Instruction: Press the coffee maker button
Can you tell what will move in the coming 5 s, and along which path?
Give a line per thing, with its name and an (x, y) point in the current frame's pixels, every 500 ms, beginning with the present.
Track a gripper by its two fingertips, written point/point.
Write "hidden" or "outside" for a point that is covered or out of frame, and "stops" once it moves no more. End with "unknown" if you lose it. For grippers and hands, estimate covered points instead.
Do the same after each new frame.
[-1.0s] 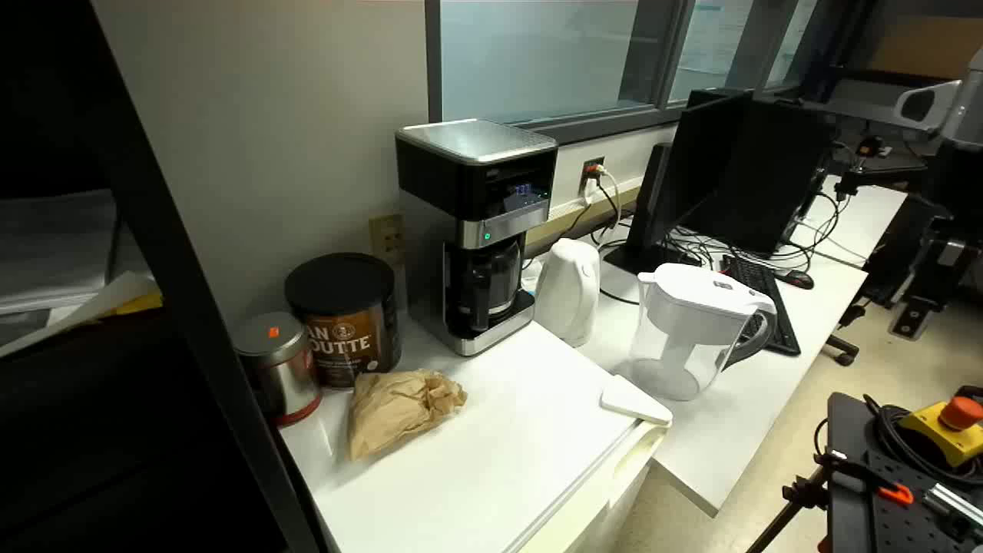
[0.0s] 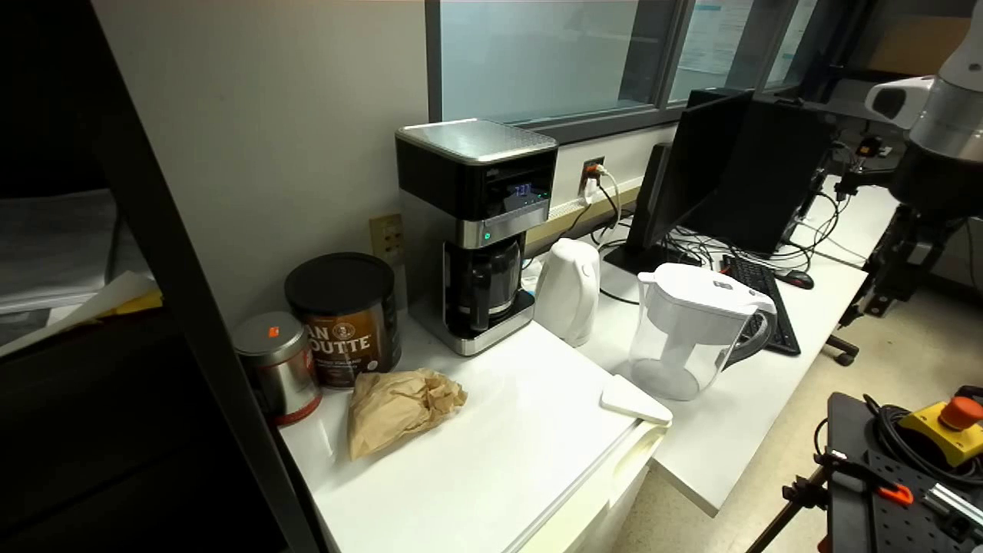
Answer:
gripper: (886, 265)/(870, 310) (783, 235)/(779, 267) (703, 214)/(702, 216) (651, 198)/(651, 199) (606, 200)/(606, 201) (574, 205)/(574, 206) (553, 212)/(553, 213) (546, 213)/(546, 214) (547, 215)/(547, 215) (579, 205)/(579, 206) (624, 212)/(624, 213)

